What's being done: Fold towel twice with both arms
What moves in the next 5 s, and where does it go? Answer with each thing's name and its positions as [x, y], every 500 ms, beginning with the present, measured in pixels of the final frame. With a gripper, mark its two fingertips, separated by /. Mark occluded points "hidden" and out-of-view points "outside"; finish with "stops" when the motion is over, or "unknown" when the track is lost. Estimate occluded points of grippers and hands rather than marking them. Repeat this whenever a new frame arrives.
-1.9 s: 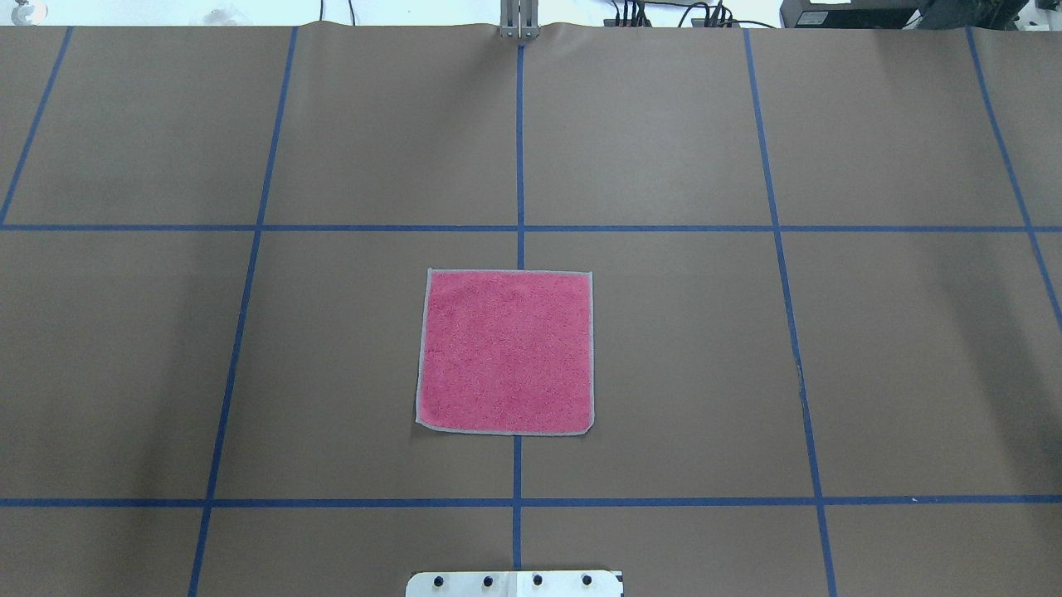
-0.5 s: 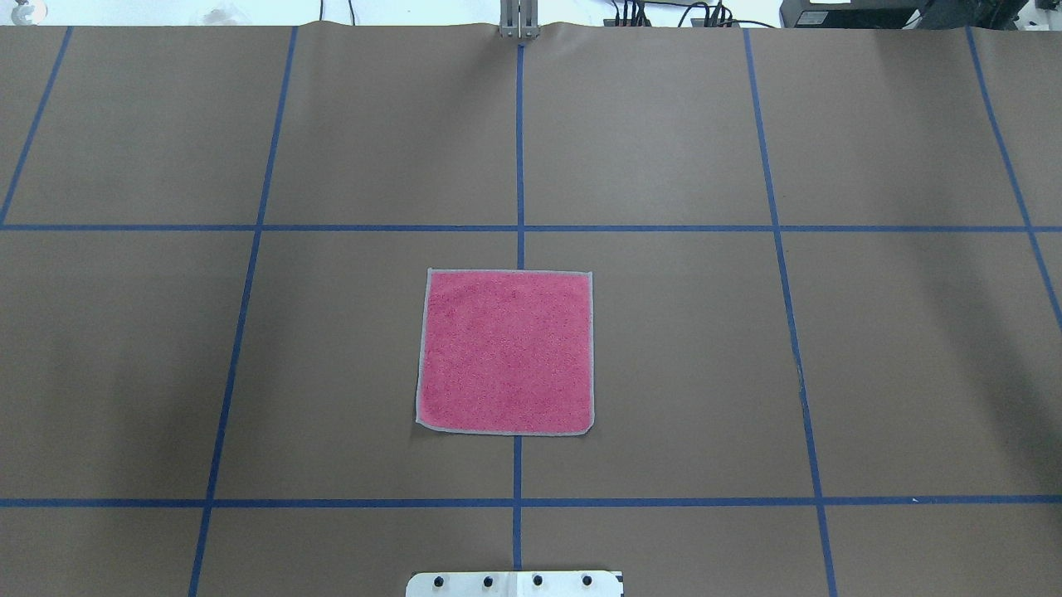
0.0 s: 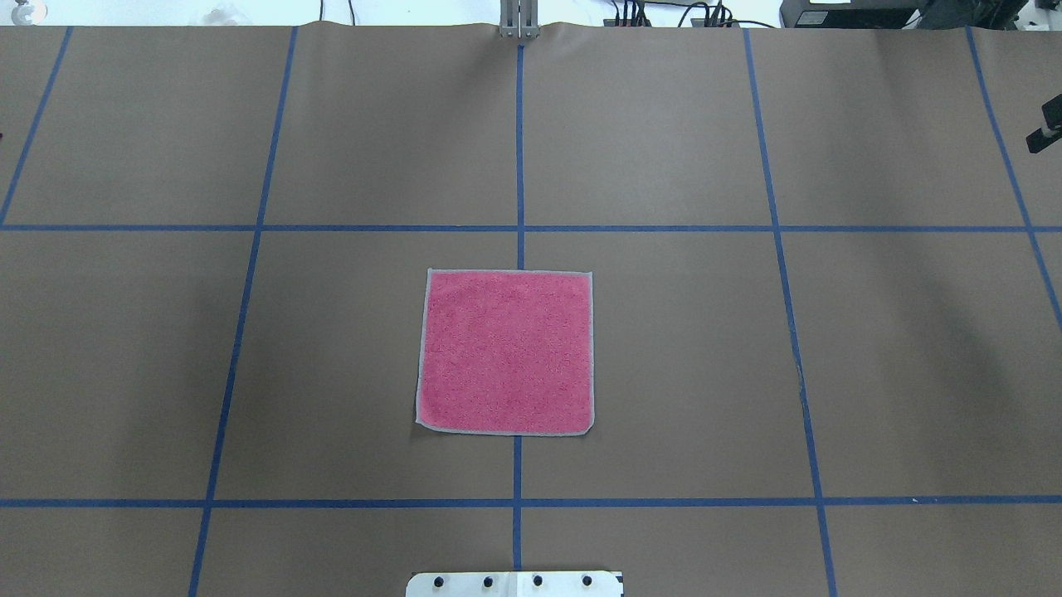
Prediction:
robot's left gripper: outside/[2, 145] [154, 176]/[213, 166] [282, 245]/[335, 215] [357, 330]/[410, 297] [389, 388]/[443, 360] [404, 418]/[456, 393] [424, 414]/[446, 403] [429, 411]/[439, 407] [433, 410]/[435, 410] stops
robot's right gripper: [1034, 148]/outside [929, 154]/[989, 170] [804, 190]/[859, 218] [712, 251]/[765, 279] [659, 284]/[714, 311] [630, 309]/[686, 334] [625, 318]/[681, 342] [623, 322]/[679, 346] [611, 347]/[668, 371] [589, 388]/[646, 410] [581, 401]/[638, 422]

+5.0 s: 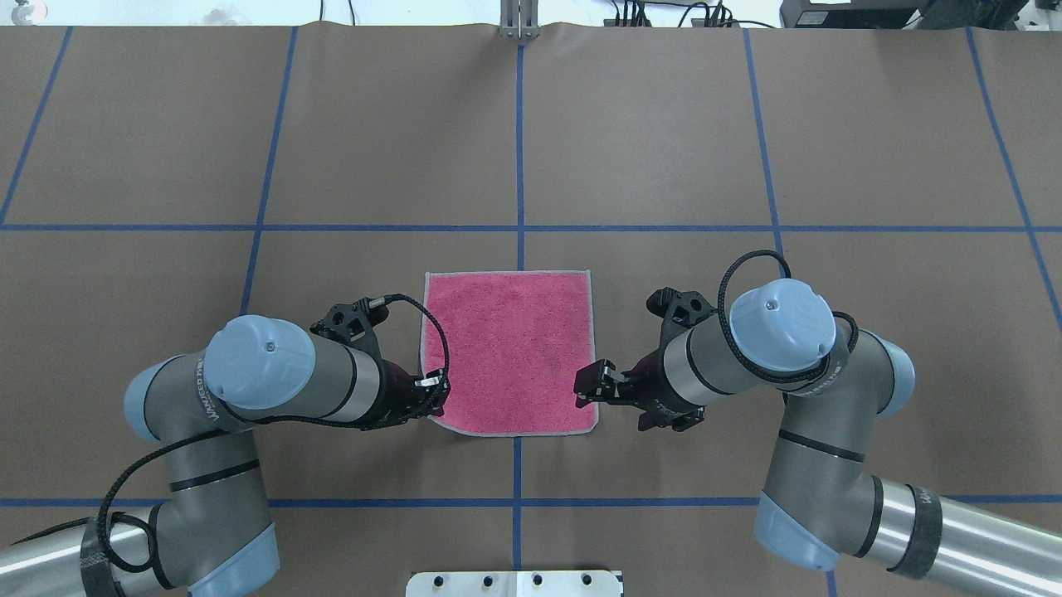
pink and grey towel: [509, 353] [509, 353] [509, 353] [509, 353] [509, 353] [508, 353] [508, 351] [506, 344] [506, 322] [501, 311] [496, 301]
robot's left gripper: [440, 410]/[441, 409] [440, 409]/[441, 408] [439, 409]/[440, 409] [439, 409]/[440, 408] [437, 408]/[438, 407] [435, 408]/[436, 408] [434, 408]/[434, 407] [436, 396]/[437, 395] [427, 350]/[428, 349] [436, 304]/[437, 304] [424, 284]/[425, 283]
robot's right gripper: [581, 401]/[638, 422] [569, 405]/[625, 425] [573, 409]/[614, 423] [575, 412]/[612, 425] [578, 415]/[611, 426] [592, 420]/[594, 420] [592, 418]/[592, 418] [585, 399]/[585, 399] [590, 359]/[590, 359] [571, 323]/[571, 323] [575, 292]/[575, 292]

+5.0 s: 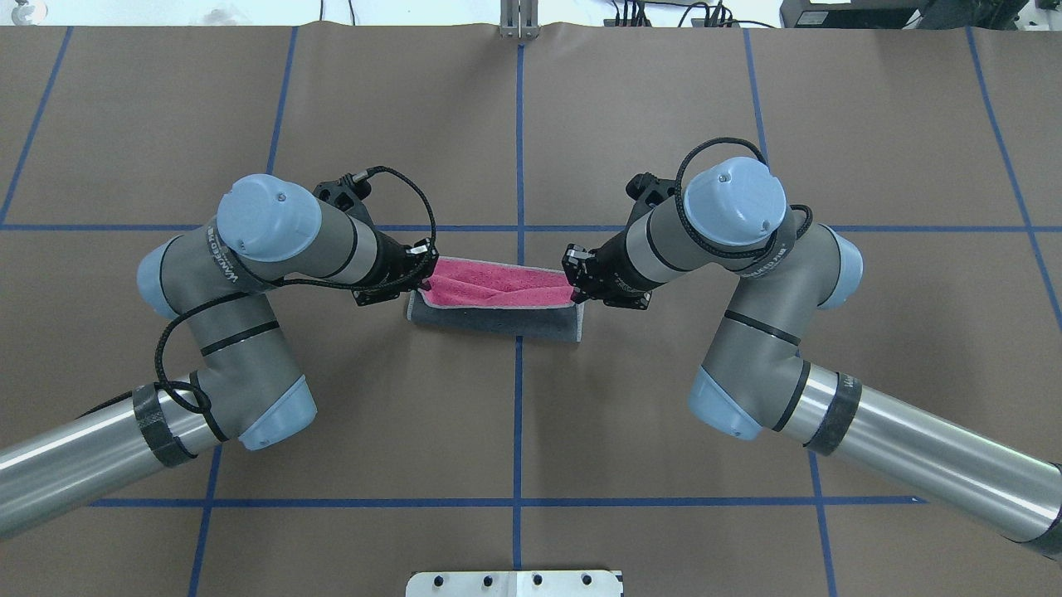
robot's left gripper: [424, 284]/[425, 283] [423, 281]/[424, 280] [416, 279]/[417, 279] [415, 275]/[416, 274] [405, 281]/[435, 261] [403, 281]/[451, 249] [417, 278]/[465, 246] [430, 274]/[477, 242] [437, 271]/[484, 239] [433, 260]/[479, 228] [430, 231]/[474, 199]
robot's right gripper: [575, 291]/[575, 291] [574, 282]/[574, 282] [577, 279]/[577, 279] [577, 279]/[577, 279] [571, 274]/[574, 276] [561, 242]/[602, 269] [571, 217]/[621, 250] [588, 195]/[639, 231] [595, 194]/[645, 229] stops

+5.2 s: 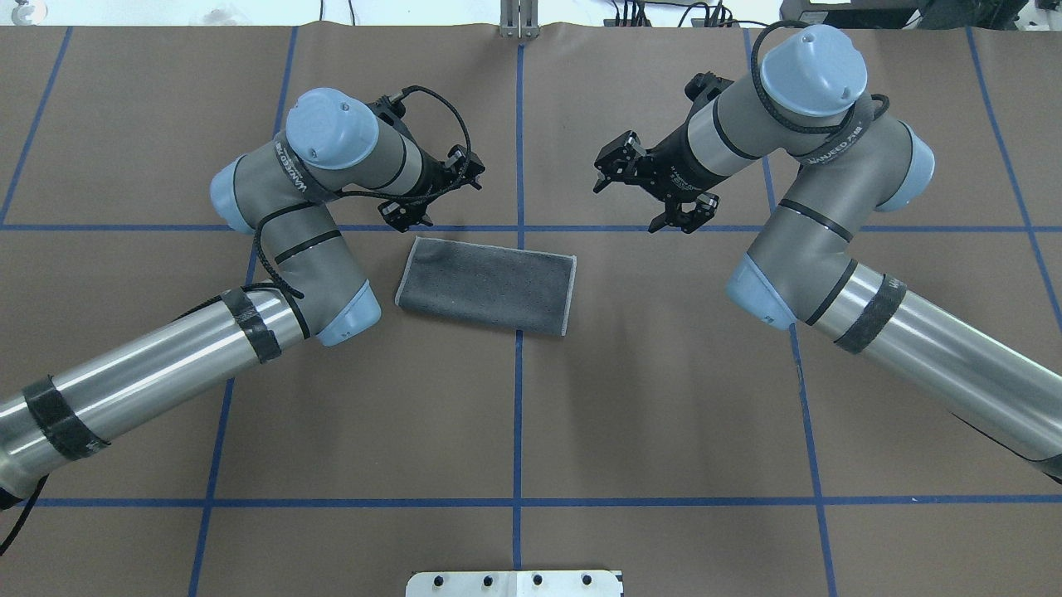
pink and grey towel: [488, 285] [488, 285] [488, 285] [488, 285] [488, 285] [488, 285] [488, 285] [486, 285] [488, 284] [488, 288] [482, 322]
robot's left gripper: [432, 220]/[476, 187] [418, 182]/[463, 145] [387, 146]/[432, 108] [382, 144]/[428, 108] [382, 145]/[427, 108] [381, 147]/[426, 111] [380, 149]/[425, 113] [380, 149]/[425, 113] [378, 150]/[423, 115] [373, 148]/[419, 113] [368, 144]/[414, 108]
robot's right gripper: [599, 190]/[649, 226] [600, 208]/[650, 244] [570, 250]/[620, 285] [546, 286]/[597, 318] [538, 309]/[589, 339] [547, 319]/[573, 333] [550, 321]/[569, 331] [553, 323]/[567, 331] [563, 319]/[563, 320] [557, 331]/[558, 331] [521, 382]/[521, 383]

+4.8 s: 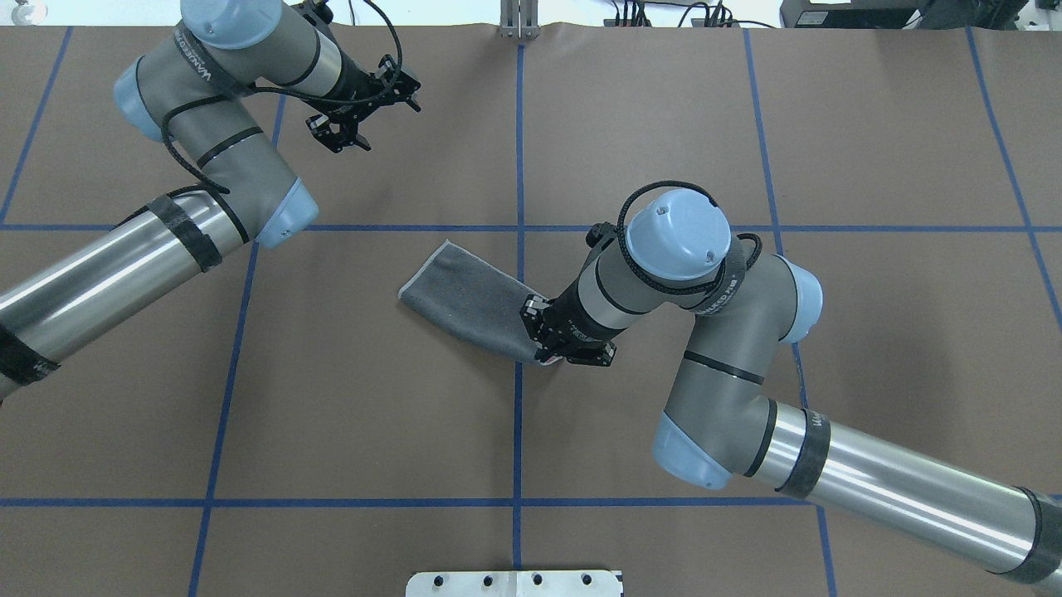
pink and grey towel: [484, 307] [478, 338] [469, 364] [454, 380] [446, 388] stops
robot's left gripper: [370, 146]/[416, 111] [364, 141]/[410, 107] [355, 140]/[401, 106] [352, 141]/[398, 108] [351, 144]/[396, 111] [332, 179]/[380, 144] [317, 248]/[370, 207] [363, 379]/[417, 334] [366, 457]/[421, 417] [373, 486]/[427, 450] [386, 484]/[425, 458]
robot's right gripper: [543, 352]/[544, 352] [491, 415]/[492, 415] [438, 435]/[439, 435] [418, 430]/[419, 430] [415, 401]/[457, 424] [532, 285]/[590, 329] [673, 226]/[728, 258] [749, 217]/[803, 235] [762, 217]/[816, 233] stops

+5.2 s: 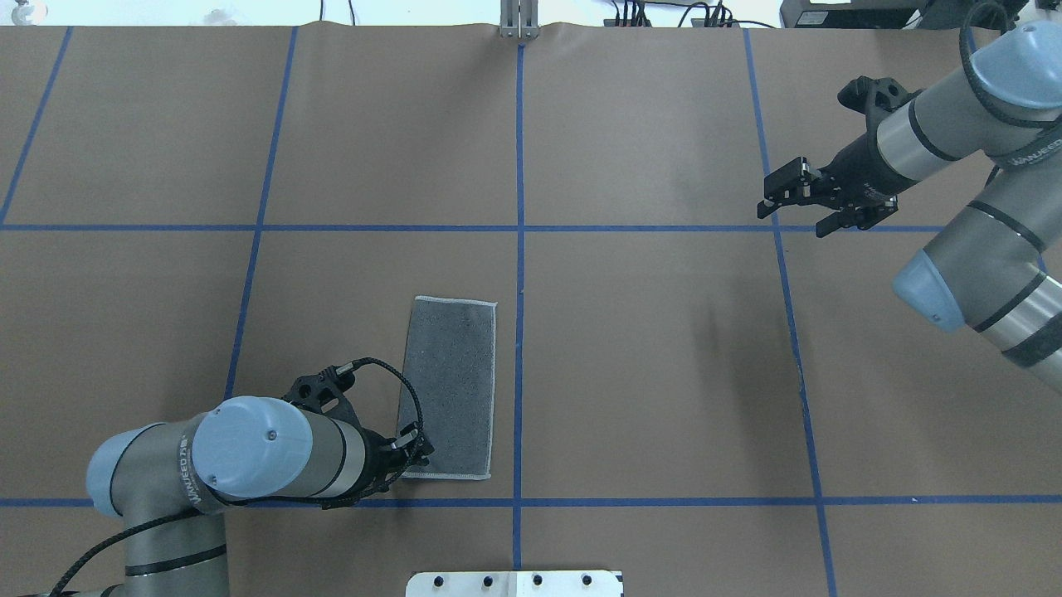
pink and grey towel: [446, 388] [446, 388] [446, 388] [446, 388] [449, 388] [454, 388] [453, 364] [455, 342] [453, 325] [448, 317] [446, 312]
robot's left gripper: [388, 483]/[426, 458] [392, 482]/[426, 460] [396, 481]/[427, 461] [401, 479]/[426, 463] [422, 469]/[423, 469] [446, 458]/[447, 457] [450, 393]/[451, 392] [458, 325]/[459, 324] [449, 293]/[450, 292] [442, 281]/[443, 280] [435, 275]/[436, 274]

